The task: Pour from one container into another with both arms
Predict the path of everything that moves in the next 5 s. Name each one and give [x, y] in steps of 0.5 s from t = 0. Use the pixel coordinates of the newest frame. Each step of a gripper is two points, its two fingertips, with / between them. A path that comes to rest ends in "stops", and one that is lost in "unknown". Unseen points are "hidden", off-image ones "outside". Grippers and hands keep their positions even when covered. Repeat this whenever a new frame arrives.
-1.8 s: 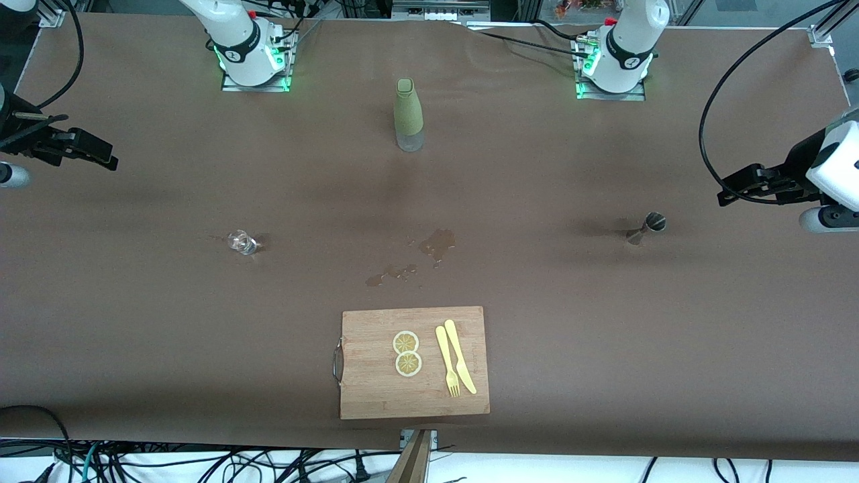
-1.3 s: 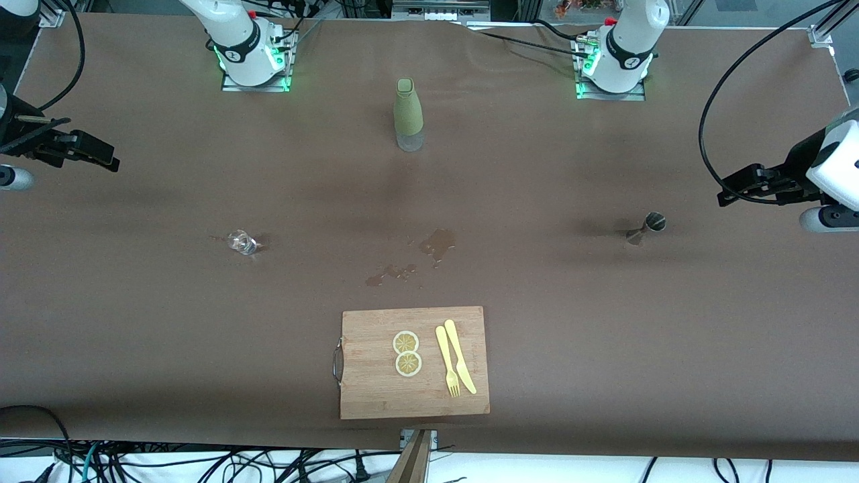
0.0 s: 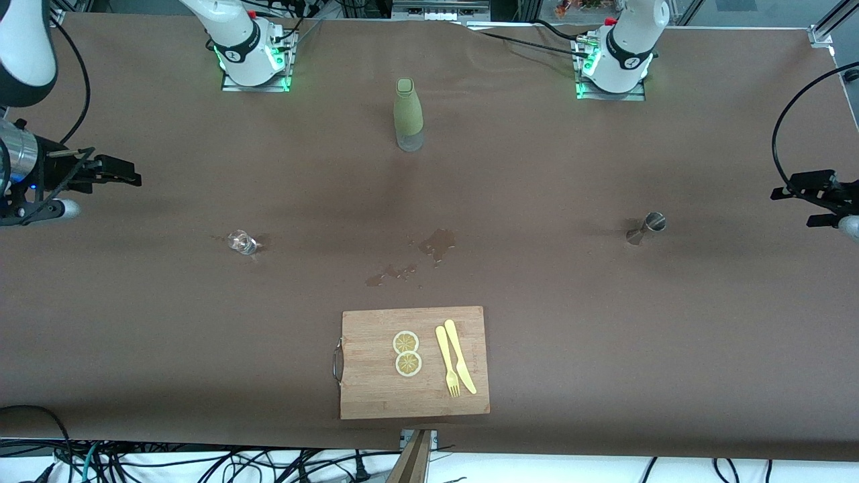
small clear glass cup: [243, 243] [243, 243] [243, 243] [243, 243] [243, 243] [243, 243] [243, 243] [246, 243] [251, 244] [274, 244] [334, 244]
metal jigger: [647, 228] [647, 228] [647, 228] [647, 228] [647, 228] [647, 228] [647, 228] [646, 228] [645, 228] [639, 231] [589, 245]
robot's left gripper: [774, 195]/[807, 220] [776, 177]/[785, 210] [731, 179]/[731, 217] [695, 189]/[696, 224] [668, 203]/[673, 237] [650, 210]/[654, 244] [642, 213]/[645, 246] [640, 215]/[643, 244] [637, 226]/[638, 234] [632, 228]/[632, 236] [580, 247]/[580, 256]
robot's right gripper: [92, 189]/[137, 182] [103, 214]/[128, 188] [158, 241]/[165, 204] [194, 260]/[202, 223] [218, 263]/[225, 229] [241, 261]/[248, 228] [253, 262]/[259, 229] [262, 249]/[264, 236] [262, 244]/[263, 240] [299, 246]/[299, 241] [358, 240]/[357, 235]

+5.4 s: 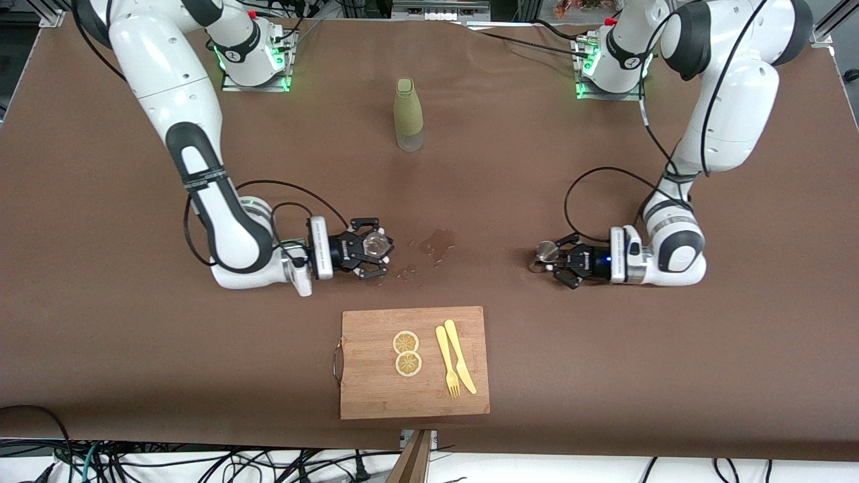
small clear glass cup: [376, 246] [410, 246] [432, 243] [428, 240] [433, 239] [435, 237] [436, 237] [439, 237] [435, 244] [429, 248] [386, 251]
metal jigger: [542, 256] [500, 260] [468, 260] [457, 257] [454, 255] [454, 255] [454, 255] [454, 256] [454, 256] [462, 259] [499, 265]
robot's left gripper: [534, 255]/[534, 264] [490, 258]/[490, 267] [462, 257]/[462, 266] [454, 254]/[453, 263] [449, 250]/[448, 259] [449, 251]/[448, 259] [449, 252]/[448, 260] [449, 253]/[448, 262] [449, 253]/[448, 262] [451, 255]/[450, 264] [490, 266]/[490, 275]
robot's right gripper: [401, 246]/[400, 241] [440, 251]/[439, 246] [451, 246]/[451, 240] [444, 243]/[444, 238] [448, 243]/[448, 238] [447, 242]/[447, 237] [448, 244]/[448, 239] [450, 244]/[450, 238] [447, 248]/[447, 243] [454, 251]/[454, 245] [409, 252]/[408, 246]

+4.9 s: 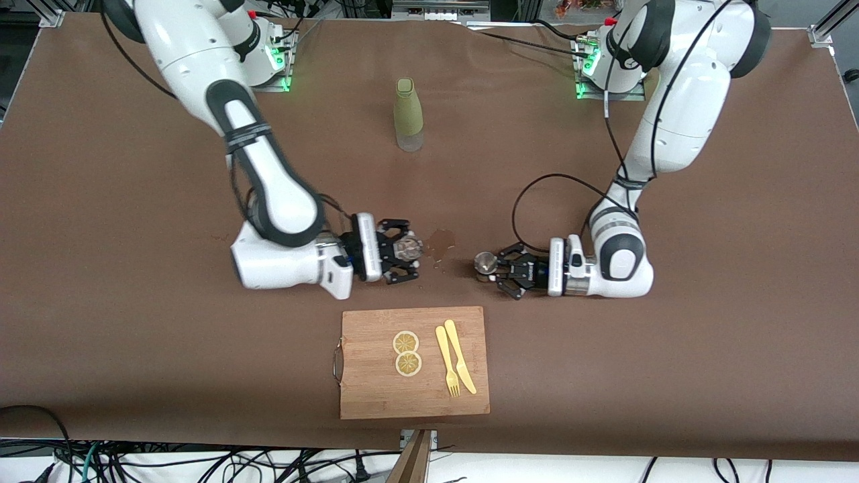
small clear glass cup: [409, 250] [311, 255] [286, 251] [261, 247] [242, 242] stops
metal jigger: [485, 266] [549, 262] [588, 249] [628, 235] [654, 224] stops
robot's left gripper: [477, 264]/[477, 273] [542, 260]/[541, 268] [605, 241]/[604, 249] [648, 225]/[647, 233] [646, 223]/[646, 230] [642, 222]/[642, 229] [642, 223]/[641, 230] [648, 219]/[647, 241] [692, 220]/[687, 256] [712, 214]/[708, 249] [701, 205]/[713, 230]
robot's right gripper: [428, 251]/[427, 246] [335, 253]/[334, 248] [270, 246]/[269, 242] [269, 243]/[268, 239] [261, 250]/[258, 233] [234, 251]/[230, 220] [217, 256]/[214, 222] [191, 251]/[185, 214] [151, 237]/[149, 198] [111, 210]/[126, 172] [99, 181]/[134, 156]

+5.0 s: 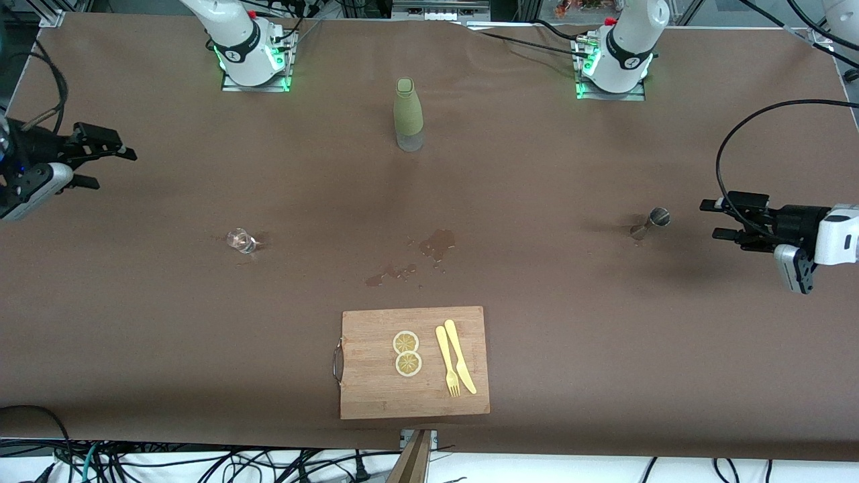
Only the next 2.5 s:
robot's left gripper: [702, 206]/[713, 232] [679, 198]/[706, 214] [695, 195]/[739, 216] [714, 193]/[765, 203] [706, 191]/[758, 196] [702, 191]/[756, 195]
robot's right gripper: [98, 184]/[132, 157] [111, 154]/[160, 147] [71, 160]/[123, 159] stops

